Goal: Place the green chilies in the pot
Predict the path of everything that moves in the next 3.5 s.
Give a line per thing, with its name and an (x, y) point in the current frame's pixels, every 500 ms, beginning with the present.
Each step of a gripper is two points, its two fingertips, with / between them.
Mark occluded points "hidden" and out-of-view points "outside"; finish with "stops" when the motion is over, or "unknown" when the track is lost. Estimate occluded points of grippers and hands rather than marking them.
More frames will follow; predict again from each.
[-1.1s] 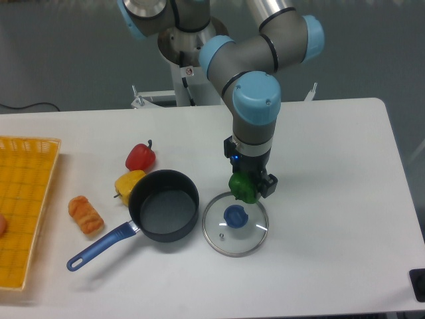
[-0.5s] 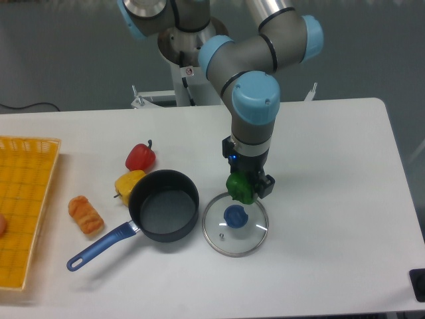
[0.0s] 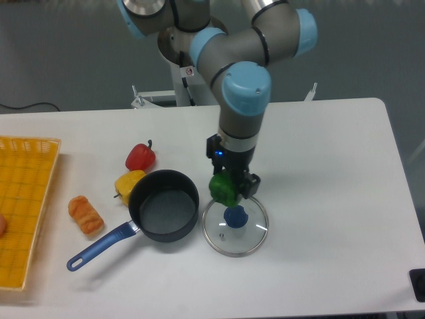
green pepper: (226, 188) (199, 191) (178, 194) (166, 199) (162, 202) stops
gripper: (239, 194)/(225, 178) (204, 199)/(191, 184) (186, 198)/(173, 184) (168, 208)/(156, 194) (168, 210)/(156, 196) (167, 212)/(155, 197) (168, 212)/(155, 197) (171, 217)/(151, 192)

